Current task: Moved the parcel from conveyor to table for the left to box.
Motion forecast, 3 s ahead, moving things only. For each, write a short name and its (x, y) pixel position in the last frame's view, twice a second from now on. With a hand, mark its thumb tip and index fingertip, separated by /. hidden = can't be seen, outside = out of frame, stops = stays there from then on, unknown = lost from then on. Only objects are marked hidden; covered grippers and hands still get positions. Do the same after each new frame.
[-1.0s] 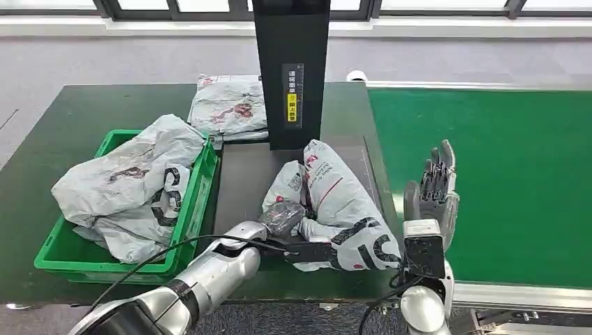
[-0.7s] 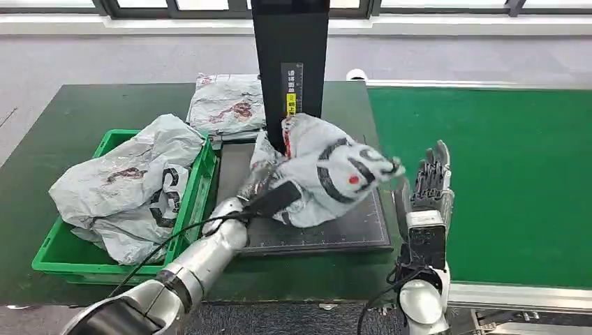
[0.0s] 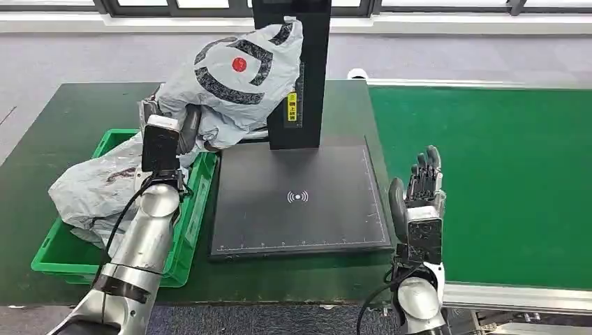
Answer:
white plastic parcel with black and red print: (231, 85) (134, 77) (90, 148) (120, 153) (111, 149) stops
left robot hand: (194, 106) (115, 113) (114, 174) (151, 173) (126, 161) (128, 158) (172, 164)
right robot hand: (396, 180)/(431, 146) (396, 190)/(430, 158) (389, 194)/(420, 164) (393, 192)/(422, 161) (395, 204)/(424, 174) (397, 203)/(426, 172) (400, 200)/(429, 167)

